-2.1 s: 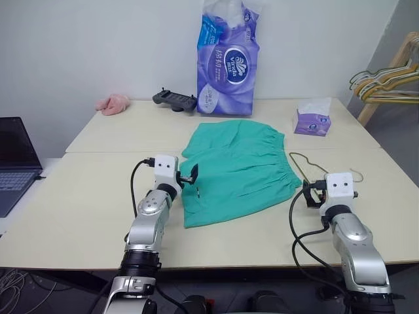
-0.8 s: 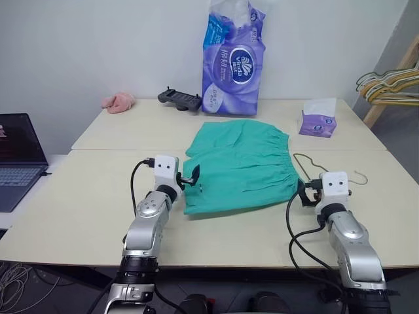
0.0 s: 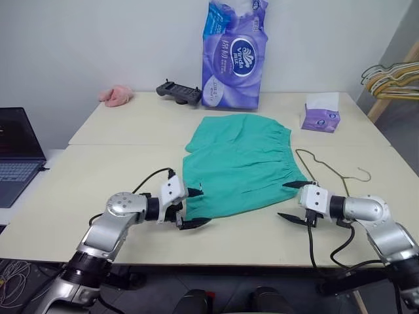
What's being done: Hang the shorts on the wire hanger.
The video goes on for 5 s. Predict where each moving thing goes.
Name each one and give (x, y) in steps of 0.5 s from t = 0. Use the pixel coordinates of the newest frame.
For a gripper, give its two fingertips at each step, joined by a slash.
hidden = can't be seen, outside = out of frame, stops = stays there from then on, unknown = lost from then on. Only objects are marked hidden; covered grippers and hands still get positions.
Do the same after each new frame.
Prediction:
green shorts: (240, 166) (244, 166) (246, 167) (235, 183) (224, 200) (215, 43) (200, 145) (202, 175) (207, 191) (210, 203) (210, 208)
green wire hanger: (333, 181) (336, 184) (338, 188) (339, 186) (340, 185) (335, 185) (312, 175) (326, 179) stops
left gripper: (204, 193)/(212, 219) (215, 198)/(220, 221) (223, 202)/(225, 217) (194, 224)/(196, 234) (166, 247)/(167, 250) (161, 0)/(163, 0) (162, 189)/(163, 192) (156, 223)/(157, 226) (158, 241)/(159, 244) (157, 252)/(158, 258) (151, 247)/(144, 269)
right gripper: (277, 213)/(282, 185) (284, 203)/(288, 177) (291, 195)/(293, 177) (288, 213)/(289, 202) (284, 231)/(285, 228) (268, 15)/(270, 12) (251, 150)/(251, 148) (256, 195)/(256, 192) (264, 226)/(265, 223) (267, 245)/(268, 241) (277, 270)/(275, 246)

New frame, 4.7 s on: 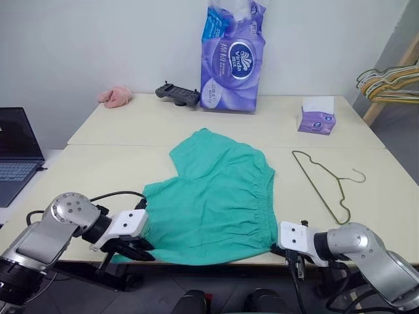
green shorts: (211, 204) (208, 211) (205, 211) (201, 210) (195, 210) (195, 210) (197, 211) (199, 211) (196, 213) (192, 215) (192, 215)
green wire hanger: (329, 181) (329, 181) (323, 179) (316, 176) (312, 175) (312, 175) (304, 180) (339, 171) (336, 146) (292, 131) (267, 123)
left gripper: (155, 249)/(155, 260) (149, 246)/(136, 275) (206, 207)/(204, 233) (259, 177)/(267, 201) (269, 179)/(278, 203) (261, 179)/(270, 202) (253, 176)/(263, 198) (245, 170)/(256, 191) (235, 147)/(246, 166) (231, 139)/(239, 157) (236, 150)/(241, 169)
right gripper: (269, 250)/(271, 245) (282, 284)/(277, 247) (303, 236)/(312, 210) (325, 197)/(347, 184) (324, 196)/(346, 189) (320, 195)/(331, 191) (321, 195)/(325, 193) (359, 192)/(362, 190) (368, 154)/(370, 151) (329, 122)/(330, 119) (298, 107)/(299, 105)

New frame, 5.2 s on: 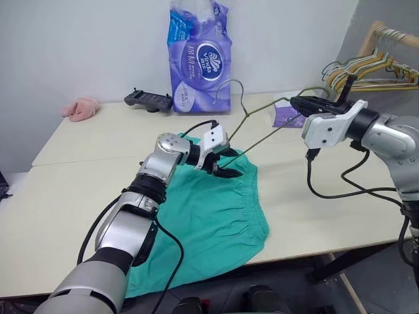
green wire hanger: (260, 119) (258, 118) (260, 118) (258, 130) (257, 133) (253, 135) (252, 137) (251, 135) (250, 135) (261, 139) (289, 150)
left gripper: (240, 154)/(243, 175) (237, 160)/(238, 163) (235, 155)/(235, 157) (222, 141)/(222, 143) (220, 136)/(220, 138) (216, 138)/(216, 140) (216, 139)/(216, 141) (215, 140)/(215, 142) (215, 136)/(215, 145) (212, 132)/(215, 153) (206, 132)/(216, 159)
right gripper: (290, 101)/(291, 99) (287, 101)/(288, 99) (289, 128)/(295, 103) (291, 137)/(302, 103) (292, 157)/(300, 126) (294, 153)/(301, 121) (281, 152)/(287, 122) (286, 139)/(287, 136) (285, 139)/(286, 136) (295, 150)/(296, 147) (321, 177)/(323, 175)

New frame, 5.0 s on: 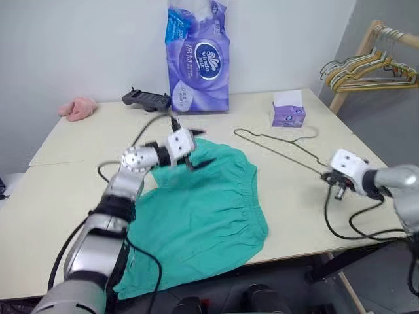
green shorts: (192, 215) (194, 213) (199, 209) (200, 209) (199, 209) (201, 208) (201, 206) (199, 205) (207, 202) (205, 193) (199, 189)
green wire hanger: (289, 150) (327, 210) (323, 217) (322, 220) (304, 215) (300, 211) (291, 189) (281, 176) (284, 166) (265, 140) (247, 127)
left gripper: (206, 132)/(216, 159) (212, 163)/(221, 188) (212, 173)/(221, 200) (211, 177)/(220, 204) (212, 174)/(221, 201) (212, 172)/(221, 199) (213, 170)/(222, 198) (212, 169)/(221, 197) (209, 163)/(217, 190) (201, 117)/(205, 146) (203, 102)/(203, 129)
right gripper: (321, 177)/(323, 175) (354, 281)/(356, 279) (349, 288)/(352, 286) (347, 290)/(350, 287) (319, 281)/(322, 279) (316, 269)/(318, 266) (299, 241)/(301, 239) (284, 221)/(286, 219) (289, 210)/(291, 208) (287, 177)/(289, 175) (283, 152)/(284, 150)

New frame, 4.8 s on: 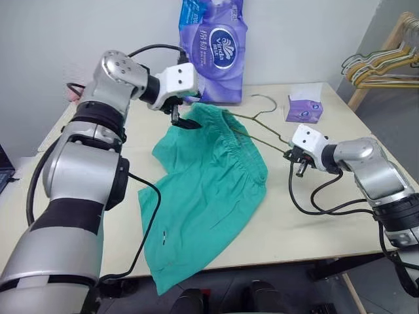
green shorts: (202, 188) (196, 191) (192, 193) (191, 195) (189, 196) (188, 196) (187, 196) (201, 197) (223, 199) (229, 202) (231, 203)
green wire hanger: (250, 128) (242, 126) (236, 124) (229, 125) (221, 124) (219, 122) (219, 121) (220, 126) (222, 134) (220, 149) (220, 153)
left gripper: (201, 97)/(202, 127) (205, 109)/(206, 131) (209, 122)/(209, 132) (202, 131)/(203, 134) (194, 134)/(195, 137) (195, 133)/(195, 136) (195, 133)/(195, 135) (196, 140)/(196, 142) (197, 151)/(199, 153) (192, 158)/(194, 161) (192, 157)/(193, 159)
right gripper: (283, 156)/(285, 153) (282, 147)/(284, 144) (280, 141)/(283, 136) (282, 148)/(292, 129) (260, 168)/(276, 146) (233, 178)/(252, 169) (233, 178)/(243, 174) (249, 175)/(252, 173) (276, 170)/(278, 168) (283, 173)/(284, 171) (285, 178)/(286, 175)

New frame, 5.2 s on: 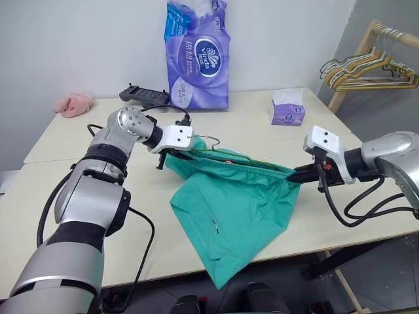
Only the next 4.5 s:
green shorts: (232, 203) (230, 192) (232, 186) (233, 187) (230, 186) (230, 185) (234, 177) (234, 176) (235, 172) (237, 170)
green wire hanger: (220, 155) (215, 148) (213, 147) (215, 147) (216, 147) (215, 147) (214, 143) (214, 141) (221, 138) (231, 139)
left gripper: (192, 156)/(193, 159) (188, 155)/(189, 158) (187, 152)/(189, 155) (187, 152)/(188, 155) (189, 152)/(191, 155) (187, 152)/(189, 155) (187, 150)/(188, 152) (188, 143)/(190, 155) (189, 127)/(191, 153) (190, 116)/(189, 145)
right gripper: (285, 179)/(287, 177) (255, 157)/(257, 154) (246, 160)/(255, 140) (259, 162)/(266, 132) (260, 175)/(263, 147) (254, 167)/(257, 141) (253, 152)/(254, 149) (252, 150)/(254, 147) (259, 151)/(260, 148) (268, 155)/(270, 152)

